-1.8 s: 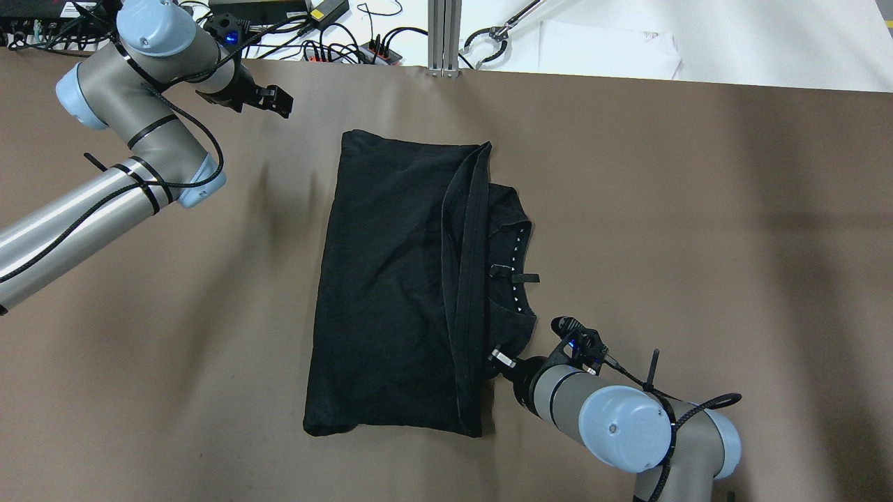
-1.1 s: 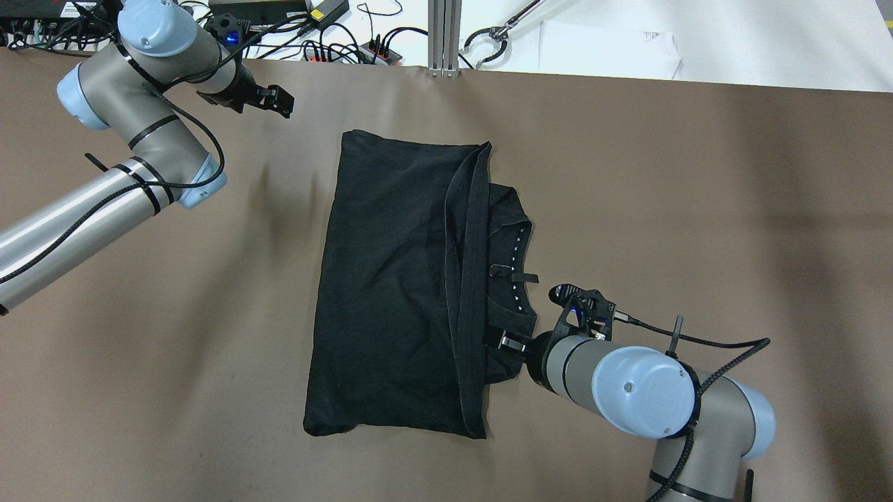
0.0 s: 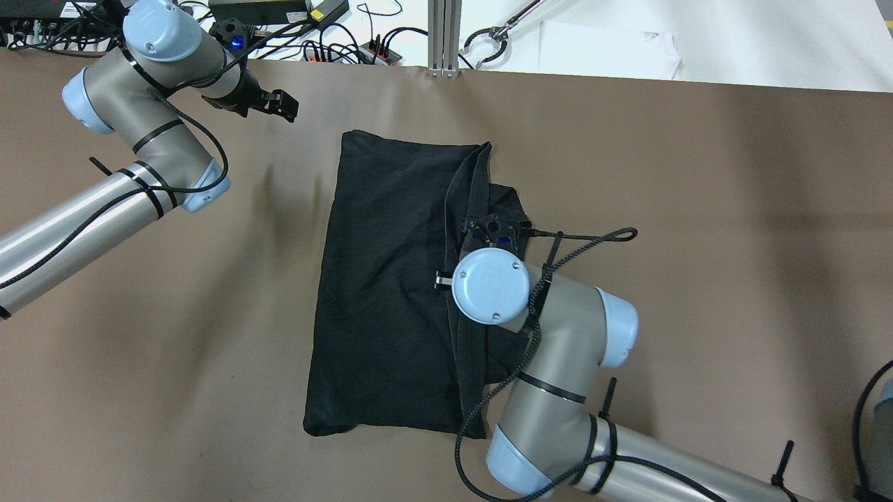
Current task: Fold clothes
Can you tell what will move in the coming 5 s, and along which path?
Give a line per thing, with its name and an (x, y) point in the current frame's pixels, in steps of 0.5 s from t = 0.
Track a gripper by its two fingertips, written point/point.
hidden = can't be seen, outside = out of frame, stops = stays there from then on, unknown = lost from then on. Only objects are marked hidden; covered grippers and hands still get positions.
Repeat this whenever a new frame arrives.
robot's right gripper: (453, 269)/(500, 272) (465, 269)/(511, 268) (465, 270)/(511, 269) (460, 267)/(505, 268) (460, 271)/(505, 271) (467, 272)/(512, 267) (487, 271)/(533, 264) (537, 285)/(584, 276) (501, 277)/(551, 271) (444, 339)/(493, 334) (444, 386)/(483, 377)

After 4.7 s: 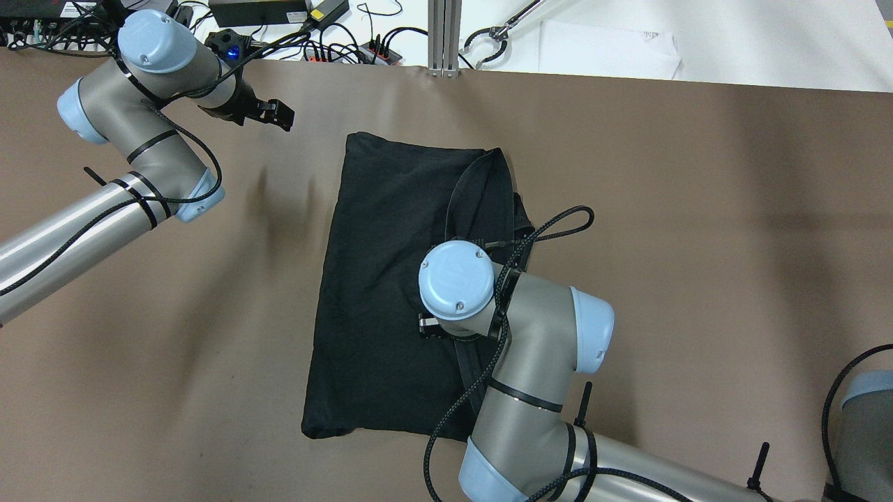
black T-shirt: (417, 290) (417, 290) (417, 290) (417, 290) (417, 290) (419, 290) (435, 302) (445, 310) stops
robot's left gripper: (246, 122)/(288, 127) (243, 124)/(286, 129) (241, 125)/(284, 130) (241, 126)/(284, 131) (242, 126)/(284, 131) (242, 126)/(285, 131) (244, 127)/(286, 132) (247, 126)/(290, 130) (250, 139)/(293, 136) (254, 219)/(296, 199) (288, 353)/(328, 326)
robot's right gripper: (441, 363)/(486, 356) (455, 397)/(482, 389) (468, 409)/(492, 400) (469, 412)/(488, 405) (477, 411)/(482, 409) (516, 416)/(517, 416) (550, 434)/(557, 432) (511, 399)/(555, 389) (479, 327)/(532, 342) (483, 285)/(529, 314) (485, 281)/(530, 311)

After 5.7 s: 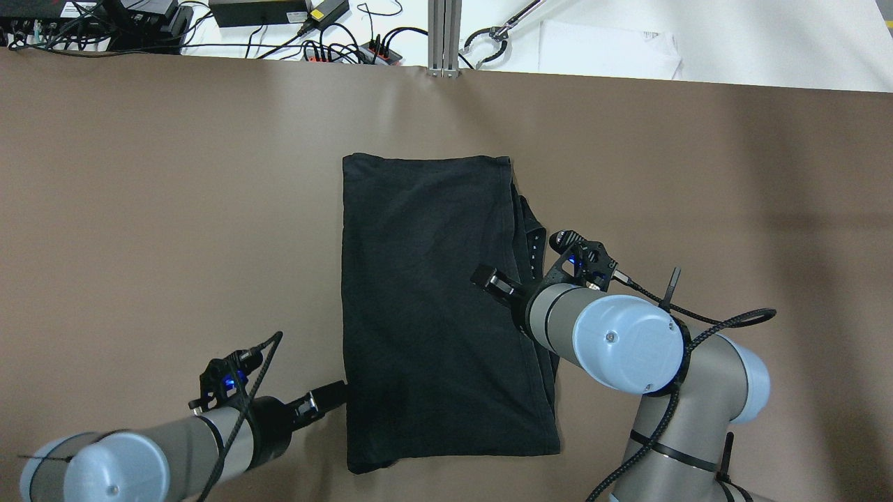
black T-shirt: (445, 310) (445, 310) (445, 310) (445, 310) (439, 313) (436, 315) (435, 315) (435, 315) (435, 315) (435, 318) (434, 329)
robot's left gripper: (333, 440)/(374, 419) (342, 442)/(383, 421) (350, 446)/(388, 427) (368, 440)/(380, 434) (361, 436)/(362, 435) (350, 436)/(352, 436) stops
robot's right gripper: (478, 288)/(523, 317) (478, 289)/(523, 318) (478, 289)/(523, 318) (479, 289)/(523, 318) (480, 302)/(523, 330) (508, 343)/(549, 370) (523, 372)/(560, 400) (509, 387)/(544, 415) (505, 385)/(535, 412) (505, 385)/(521, 400) (505, 386)/(507, 389)

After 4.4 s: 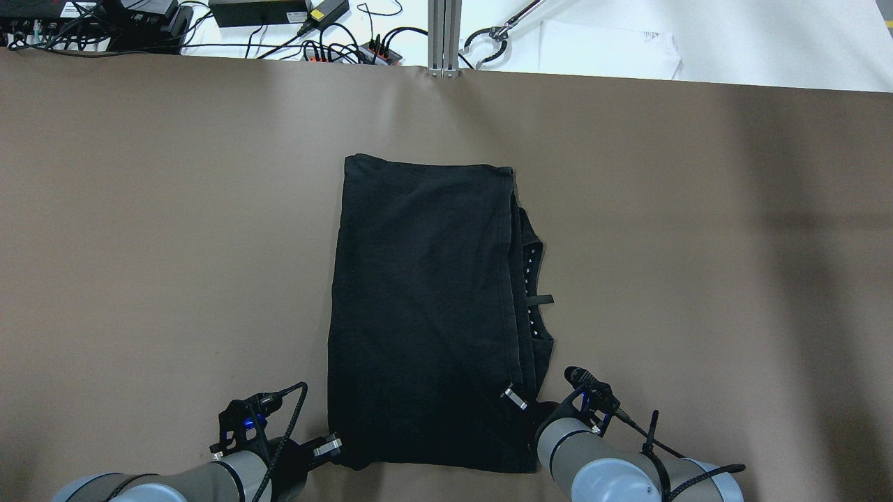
black T-shirt: (435, 315) (434, 326) (434, 336) (433, 347) (437, 311) (442, 273) (445, 269) (451, 260) stops
robot's left gripper: (350, 437)/(351, 437) (352, 436)/(353, 435) (357, 434)/(358, 433) (353, 422)/(354, 421) (340, 323)/(341, 323) (342, 258)/(344, 257) (352, 223)/(354, 223) (357, 213)/(360, 213) (327, 183)/(364, 170) (312, 171)/(359, 153) (311, 171)/(358, 154)
robot's right gripper: (507, 386)/(524, 401) (507, 388)/(509, 390) (498, 388)/(501, 390) (503, 410)/(506, 413) (517, 323)/(520, 326) (524, 250)/(527, 253) (506, 219)/(509, 221) (512, 212)/(516, 214) (492, 165)/(520, 190) (492, 188)/(523, 220) (494, 232)/(525, 262)

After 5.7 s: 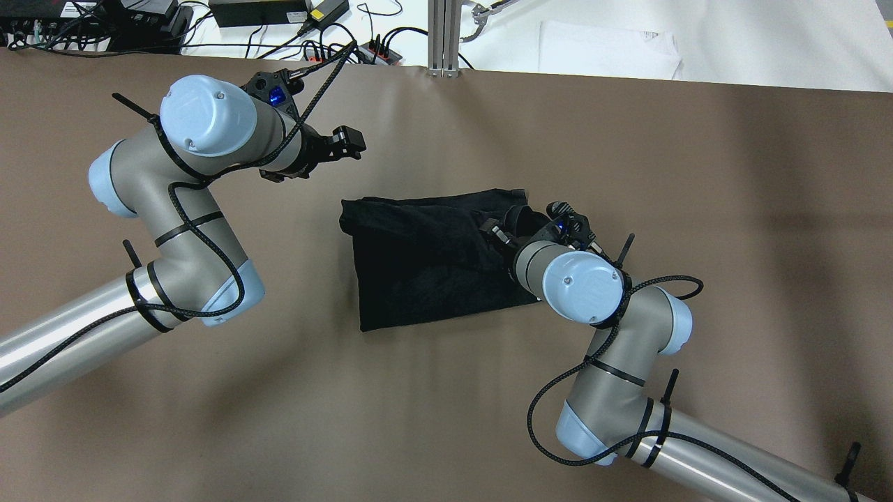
black T-shirt: (455, 258) (455, 258) (470, 242) (480, 235) stops
robot's left gripper: (307, 173)/(354, 156) (306, 173)/(353, 156) (305, 173)/(352, 156) (305, 174)/(352, 156) (294, 171)/(341, 154) (224, 146)/(273, 138) (200, 130)/(250, 125) (198, 127)/(248, 123) (180, 136)/(233, 133) (126, 144)/(188, 147) (50, 121)/(116, 137)
robot's right gripper: (492, 241)/(502, 252) (520, 205)/(520, 205) (545, 164)/(546, 165) (529, 146)/(550, 165) (515, 155)/(553, 180) (593, 173)/(640, 178) (674, 169)/(728, 164) (688, 172)/(742, 165) (696, 179)/(751, 172) (729, 177)/(786, 167) (775, 170)/(836, 156)

